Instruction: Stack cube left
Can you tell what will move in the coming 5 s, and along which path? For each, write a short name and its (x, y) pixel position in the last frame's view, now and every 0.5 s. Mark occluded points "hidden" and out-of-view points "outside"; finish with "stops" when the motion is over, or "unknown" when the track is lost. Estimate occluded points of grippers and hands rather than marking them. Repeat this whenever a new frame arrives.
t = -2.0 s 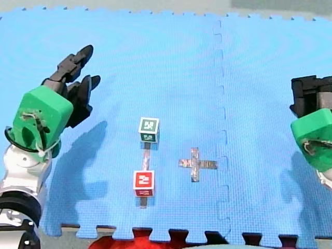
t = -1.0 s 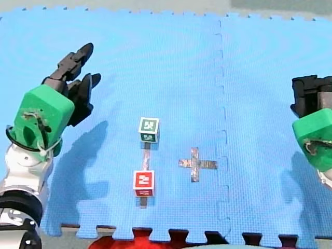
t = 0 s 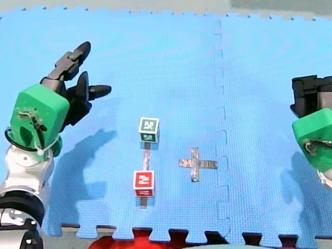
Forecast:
robot's left hand: (99, 78) (86, 92) (97, 100) (102, 106) (92, 123) (82, 133) (93, 139) (110, 144) (119, 154) (122, 157) (117, 171)

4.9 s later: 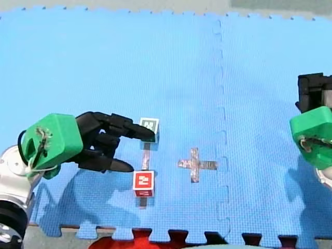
robot's left hand: (121, 167) (110, 174) (108, 174) (111, 179) (117, 184) (122, 191) (125, 195) (119, 198) (121, 196) (130, 190) (128, 191)

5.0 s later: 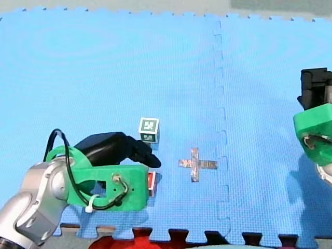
red cube: (145, 183) (145, 182) (147, 177) (145, 173) (150, 164) (155, 145) (170, 126) (182, 119) (184, 124) (187, 126) (190, 130)
robot's left hand: (128, 191) (127, 196) (128, 192) (128, 184) (133, 176) (136, 164) (148, 143) (161, 128) (167, 137) (172, 137) (173, 140)
robot's right hand: (292, 90) (294, 89) (295, 89) (295, 89) (293, 89) (290, 92) (288, 95) (285, 96) (284, 94) (282, 93) (279, 91)

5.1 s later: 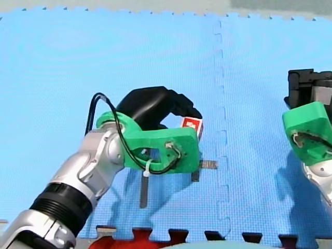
red cube: (191, 131) (196, 145) (195, 153) (194, 155) (193, 154) (191, 151) (191, 151) (193, 158) (192, 160) (188, 157) (188, 156)
robot's left hand: (173, 141) (178, 150) (176, 162) (175, 164) (176, 162) (175, 160) (175, 159) (175, 165) (173, 167) (176, 165) (179, 165)
robot's right hand: (279, 91) (278, 90) (276, 89) (275, 89) (271, 88) (268, 87) stops

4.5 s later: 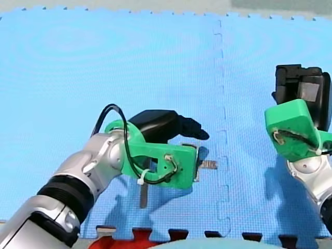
robot's left hand: (175, 165) (179, 166) (178, 165) (166, 156) (167, 147) (159, 143) (141, 129) (133, 135) (125, 126) (113, 125) (112, 130)
robot's right hand: (267, 86) (267, 86) (266, 86) (267, 86) (265, 87) (264, 89) (265, 91) (265, 92) (274, 90) stops

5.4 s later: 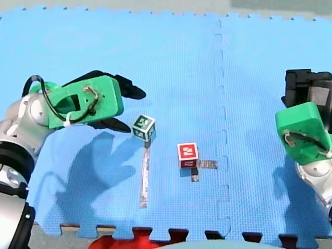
green cube: (143, 128) (143, 128) (143, 128) (143, 128) (143, 128) (143, 128) (143, 127) (144, 125) (144, 120) stops
robot's left hand: (116, 130) (127, 132) (133, 135) (128, 136) (123, 134) (123, 135) (126, 141) (124, 143) (121, 146) (123, 146) (126, 145)

